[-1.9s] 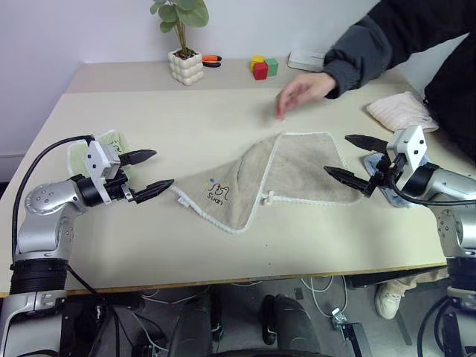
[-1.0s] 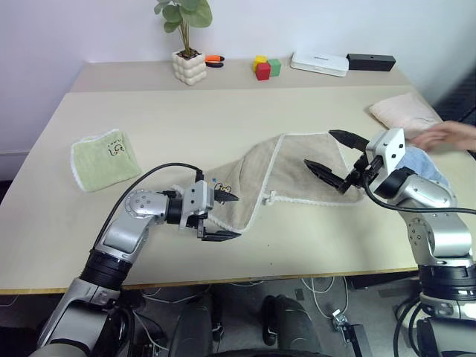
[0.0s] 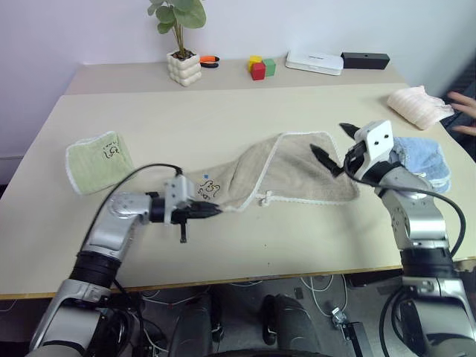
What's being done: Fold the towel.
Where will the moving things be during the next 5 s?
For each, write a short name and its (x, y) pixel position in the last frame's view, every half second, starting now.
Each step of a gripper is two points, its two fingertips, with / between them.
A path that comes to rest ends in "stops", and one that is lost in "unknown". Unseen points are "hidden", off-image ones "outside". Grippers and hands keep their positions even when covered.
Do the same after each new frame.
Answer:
beige towel with white trim: (268, 175) (262, 181) (260, 182) (265, 184) (269, 187) (269, 188) (270, 189) (270, 189) (270, 189) (247, 138) (236, 83)
left gripper: (220, 207)/(222, 211) (193, 219)/(198, 225) (188, 219)/(194, 225) (190, 210)/(195, 215) (191, 206)/(196, 211) (192, 205)/(198, 210) (193, 205)/(199, 210) (193, 208)/(199, 213) (194, 206)/(199, 211) (167, 83)/(173, 85) (129, 59)/(136, 62)
right gripper: (339, 123)/(310, 144) (319, 132)/(306, 139) (306, 144)/(300, 147) (317, 156)/(313, 158) (326, 162)/(316, 168) (329, 153)/(312, 164) (332, 141)/(308, 156) (329, 145)/(309, 160) (318, 156)/(313, 158) (330, 77)/(326, 79) (349, 47)/(344, 48)

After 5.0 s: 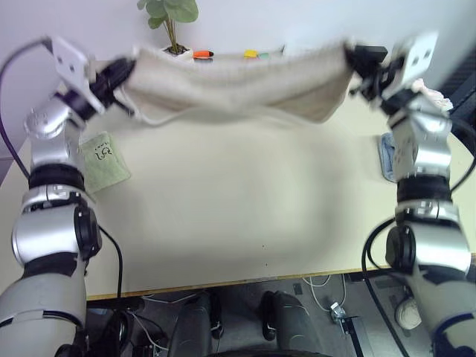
beige towel with white trim: (236, 83) (239, 147) (240, 161) (240, 163) (243, 175) (242, 191) (242, 187) (239, 184) (235, 183) stops
left gripper: (129, 59)/(136, 62) (154, 131)/(160, 134) (160, 150)/(166, 154) (158, 159)/(164, 164) (151, 183)/(156, 189) (147, 209)/(150, 215) (141, 187)/(147, 192) (138, 176)/(145, 179) (136, 171)/(143, 172) (135, 169)/(142, 170) (126, 160)/(150, 171)
right gripper: (349, 47)/(344, 48) (324, 140)/(316, 156) (317, 163)/(307, 194) (314, 182)/(309, 194) (338, 187)/(333, 194) (345, 211)/(341, 217) (347, 186)/(342, 192) (336, 171)/(331, 177) (322, 161)/(317, 167) (316, 158)/(312, 164) (320, 146)/(306, 174)

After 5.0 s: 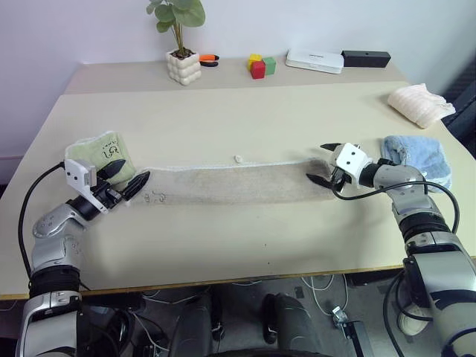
beige towel with white trim: (234, 183) (234, 183) (234, 183) (234, 183) (234, 183) (234, 183) (235, 183) (244, 183) (258, 184) (257, 183) (242, 184)
left gripper: (126, 160)/(150, 171) (147, 155)/(150, 157) (152, 160)/(156, 161) (158, 164)/(161, 165) (163, 163)/(174, 167) (172, 150)/(187, 165) (178, 150)/(193, 175) (177, 156)/(192, 181) (177, 160)/(192, 186) stops
right gripper: (320, 146)/(306, 174) (324, 132)/(321, 135) (324, 143)/(319, 147) (324, 155)/(318, 158) (330, 166)/(318, 168) (333, 181)/(325, 182) (335, 186)/(328, 186) (344, 182)/(338, 182) (360, 181)/(355, 183) (317, 173)/(311, 175) (273, 180)/(267, 183)

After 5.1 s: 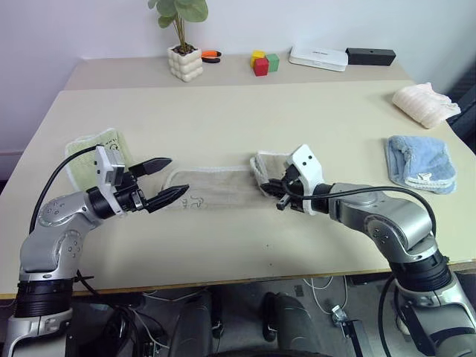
beige towel with white trim: (239, 184) (234, 186) (234, 186) (234, 186) (234, 186) (234, 186) (234, 186) (237, 186) (239, 187) (251, 182) (266, 176)
left gripper: (173, 160)/(190, 186) (170, 160)/(187, 186) (174, 164)/(192, 185) (178, 168)/(198, 183) (184, 210)/(203, 210) (196, 205)/(203, 205) (187, 194)/(194, 193) (180, 193)/(186, 193) (174, 191)/(178, 192) (214, 173)/(219, 175) (263, 155)/(268, 158)
right gripper: (265, 183)/(260, 186) (252, 193)/(246, 196) (261, 173)/(254, 179) (271, 152)/(267, 155) (268, 171)/(264, 175) (266, 172)/(246, 189) (274, 146)/(258, 177) (275, 146)/(259, 176) (277, 146)/(260, 176) (310, 154)/(292, 183) (352, 164)/(331, 192)

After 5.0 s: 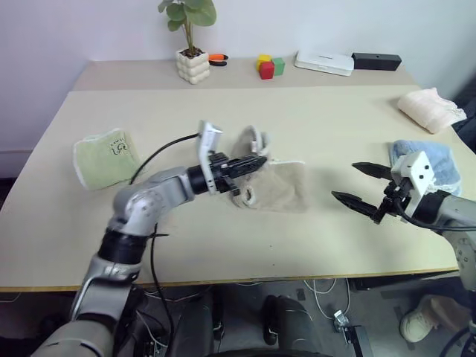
beige towel with white trim: (266, 176) (280, 182) (277, 183) (276, 183) (275, 184) (273, 184) (273, 184) (273, 184) (285, 162) (336, 138) (377, 141)
left gripper: (263, 155)/(268, 158) (306, 184)/(312, 189) (311, 180)/(321, 199) (289, 166)/(296, 179) (267, 160)/(271, 161) (258, 164)/(263, 164) (242, 153)/(258, 169) (223, 147)/(239, 170) (228, 141)/(244, 163) (241, 138)/(256, 160) (251, 140)/(266, 162)
right gripper: (352, 164)/(331, 192) (359, 163)/(335, 190) (347, 147)/(323, 176) (318, 150)/(302, 166) (283, 164)/(278, 164) (297, 167)/(292, 167) (306, 156)/(297, 157) (297, 175)/(289, 177) (305, 159)/(299, 160) (355, 140)/(348, 141) (391, 146)/(384, 147)

